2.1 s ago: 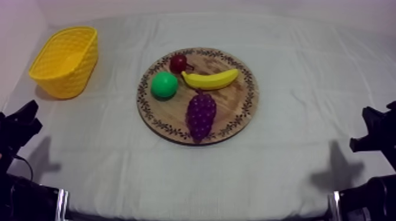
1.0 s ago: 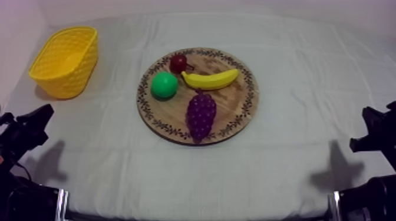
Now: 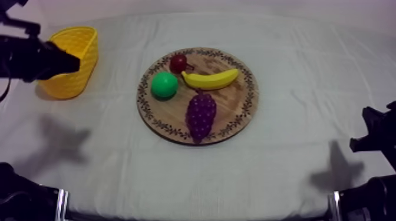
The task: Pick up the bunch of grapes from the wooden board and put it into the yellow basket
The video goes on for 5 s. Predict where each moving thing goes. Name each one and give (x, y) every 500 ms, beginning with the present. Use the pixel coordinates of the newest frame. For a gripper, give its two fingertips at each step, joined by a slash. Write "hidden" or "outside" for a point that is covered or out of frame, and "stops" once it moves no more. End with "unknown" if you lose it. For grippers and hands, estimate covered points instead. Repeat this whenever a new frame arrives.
purple grape bunch: (201, 116) (201, 116) (201, 116) (201, 116) (201, 116) (201, 116) (201, 116) (201, 116) (201, 117) (202, 107) (199, 78)
robot's left gripper: (73, 71)/(73, 71) (119, 63)/(119, 63) (181, 69)/(181, 69) (209, 74)/(215, 76) (187, 72)/(224, 81) (179, 78)/(225, 90) (176, 97)/(217, 110) (180, 103)/(219, 117) (184, 108)/(213, 118) (185, 100)/(214, 111) (180, 68)/(213, 77)

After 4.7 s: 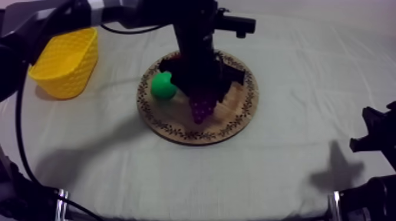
purple grape bunch: (202, 98) (196, 65) (161, 40) (117, 19) (78, 18) (57, 22) (60, 33) (68, 53) (71, 66) (71, 70) (71, 70)
robot's left gripper: (185, 89)/(215, 100) (177, 57)/(211, 65) (155, 39)/(186, 44) (102, 20)/(129, 19) (60, 19)/(84, 15) (45, 24)/(68, 18) (51, 36)/(74, 32) (55, 50)/(77, 45) (51, 53)/(82, 46) (43, 39)/(69, 33) (31, 44)/(43, 40)

